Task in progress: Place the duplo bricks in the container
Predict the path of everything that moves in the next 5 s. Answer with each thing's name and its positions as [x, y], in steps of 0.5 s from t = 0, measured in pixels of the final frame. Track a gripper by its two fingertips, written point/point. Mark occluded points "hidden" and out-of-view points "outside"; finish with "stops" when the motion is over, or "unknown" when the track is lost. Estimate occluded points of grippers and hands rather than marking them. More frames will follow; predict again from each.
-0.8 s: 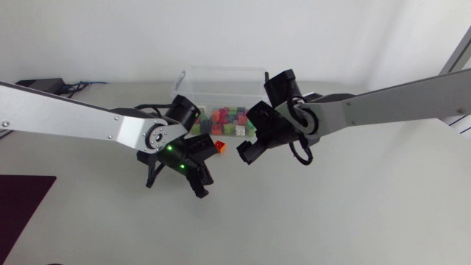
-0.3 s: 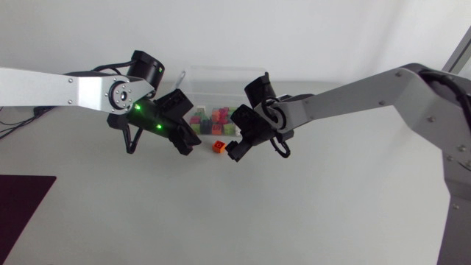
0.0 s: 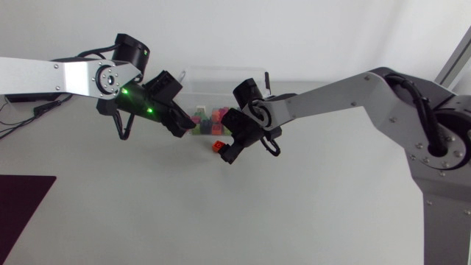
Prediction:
orange duplo brick: [219, 146] [219, 146] [219, 146] hidden hidden hidden [225, 158] [234, 128] [242, 99] [246, 71] [244, 64]
red-orange duplo brick: hidden [182, 115] [178, 106] [177, 105] [176, 105] [175, 104] [174, 103] [182, 84] [190, 73] [213, 109] [219, 121]
robot's left gripper: [190, 122]/[195, 129] [185, 110]/[191, 116] [181, 101]/[187, 107] [180, 100]/[186, 106] [179, 100]/[185, 105] [179, 101]/[185, 106] [177, 100]/[183, 105] [184, 73]/[191, 77] [195, 70]/[201, 74] [193, 65]/[211, 74] [178, 57]/[200, 67]
robot's right gripper: [222, 159]/[237, 142] [218, 156]/[232, 140] [215, 156]/[228, 141] [215, 157]/[228, 143] [215, 156]/[228, 143] [217, 153]/[225, 145] [222, 163]/[228, 157] [232, 129]/[239, 122] [243, 106]/[251, 101] [248, 78]/[256, 74] [244, 68]/[252, 65]

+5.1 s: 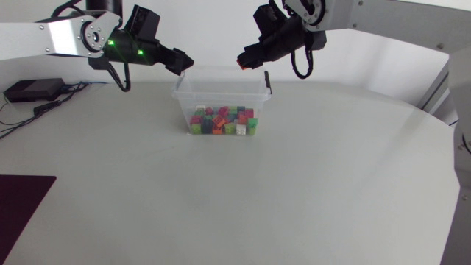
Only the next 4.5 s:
orange duplo brick: [243, 64] [237, 70] [234, 87] [235, 107] stops
robot's left gripper: [173, 56]/[195, 67] [165, 65]/[188, 75] [155, 67]/[179, 78] [144, 70]/[169, 81] [116, 79]/[146, 92] [101, 96]/[134, 111] [76, 112]/[115, 127] [62, 133]/[104, 148] [59, 149]/[102, 160] [60, 162]/[102, 166]
robot's right gripper: [243, 68]/[251, 65] [238, 72]/[245, 70] [231, 81]/[241, 77] [235, 77]/[259, 68] [282, 77]/[313, 67] [314, 98]/[351, 84] [341, 107]/[383, 93] [366, 125]/[414, 109] [372, 149]/[420, 139] [368, 164]/[411, 161]

